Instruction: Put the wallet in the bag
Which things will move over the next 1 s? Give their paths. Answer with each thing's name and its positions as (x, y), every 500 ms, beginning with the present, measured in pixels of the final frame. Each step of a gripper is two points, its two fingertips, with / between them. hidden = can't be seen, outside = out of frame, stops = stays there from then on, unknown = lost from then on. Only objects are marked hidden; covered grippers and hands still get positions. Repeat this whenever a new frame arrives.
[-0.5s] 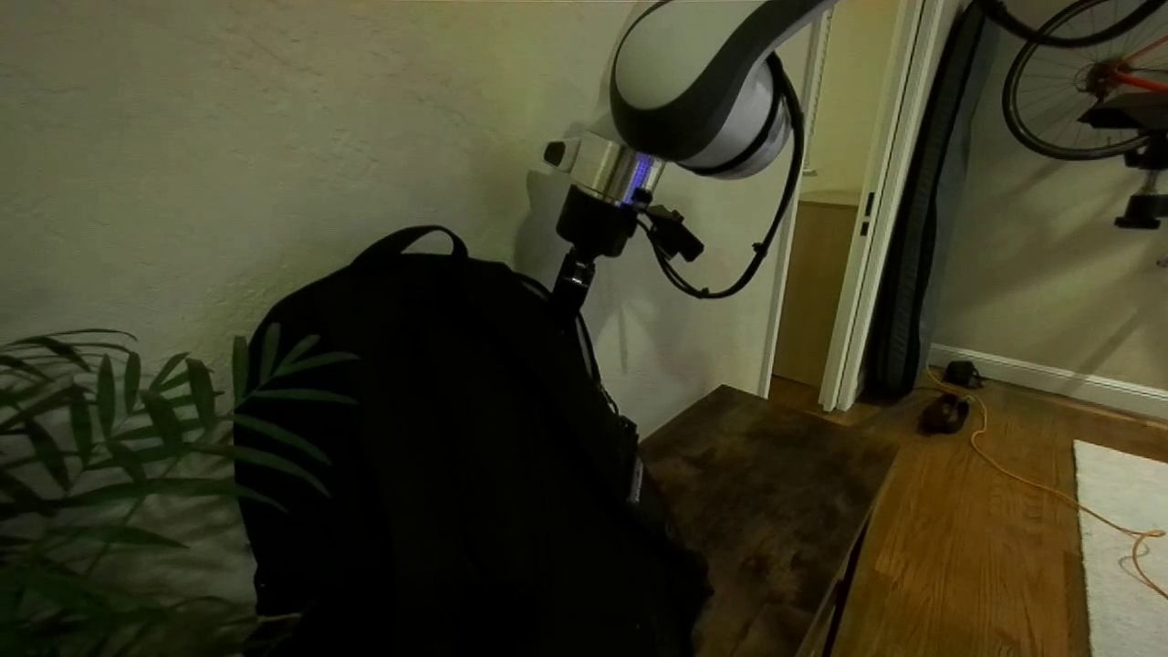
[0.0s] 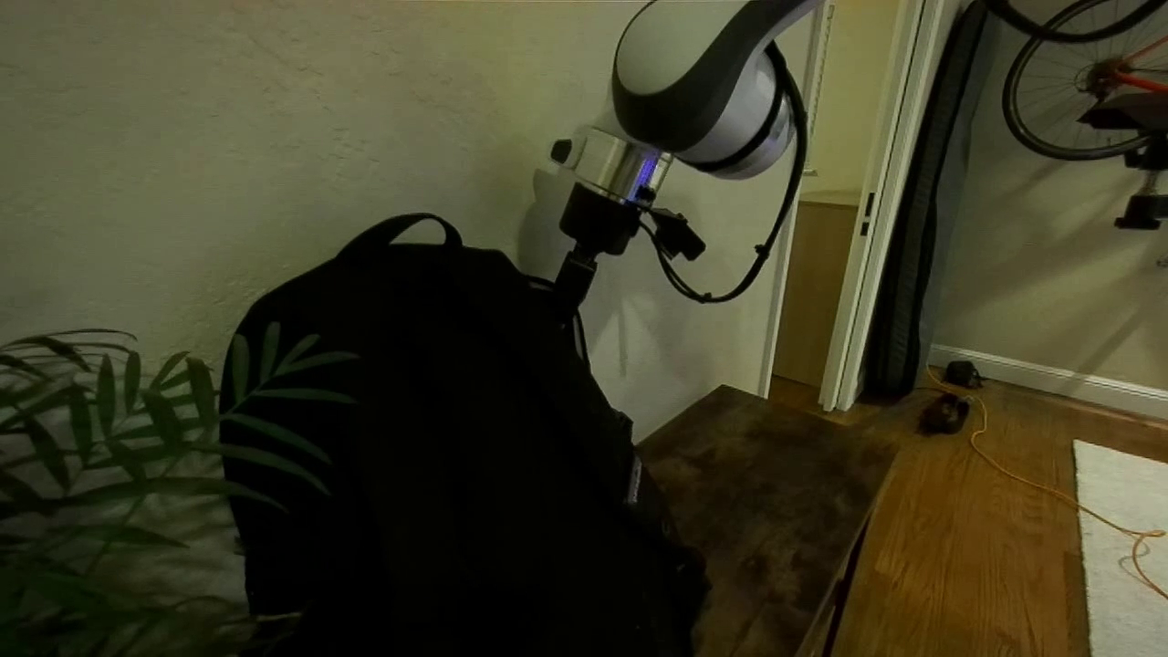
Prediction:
gripper: (557, 322)/(548, 347) (590, 306)/(568, 326) (638, 280)/(601, 295)

